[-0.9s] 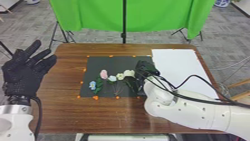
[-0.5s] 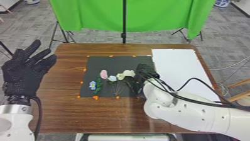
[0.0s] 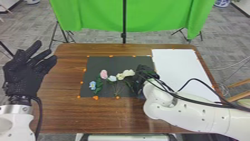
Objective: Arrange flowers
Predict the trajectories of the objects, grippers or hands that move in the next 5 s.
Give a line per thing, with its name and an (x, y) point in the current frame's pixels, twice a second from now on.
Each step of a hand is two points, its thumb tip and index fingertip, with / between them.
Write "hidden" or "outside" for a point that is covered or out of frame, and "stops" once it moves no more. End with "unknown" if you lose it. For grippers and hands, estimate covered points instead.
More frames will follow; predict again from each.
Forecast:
left hand: (54, 64)/(55, 57) (53, 64)/(55, 58) (53, 64)/(55, 58) (52, 66)/(54, 60) (52, 68)/(54, 61) (51, 70)/(53, 64) (49, 75)/(51, 69) (48, 77)/(49, 72) (49, 78)/(51, 72) (51, 79)/(53, 73) (52, 79)/(53, 73)
right hand: (138, 85)/(134, 78) (138, 83)/(132, 76) (139, 79)/(133, 72) (146, 74)/(141, 67) (153, 68)/(150, 63) (163, 60)/(160, 57) (171, 58)/(170, 54) (173, 63)/(172, 58) (171, 65)/(170, 61) (169, 67)/(168, 63) (168, 68)/(166, 64)

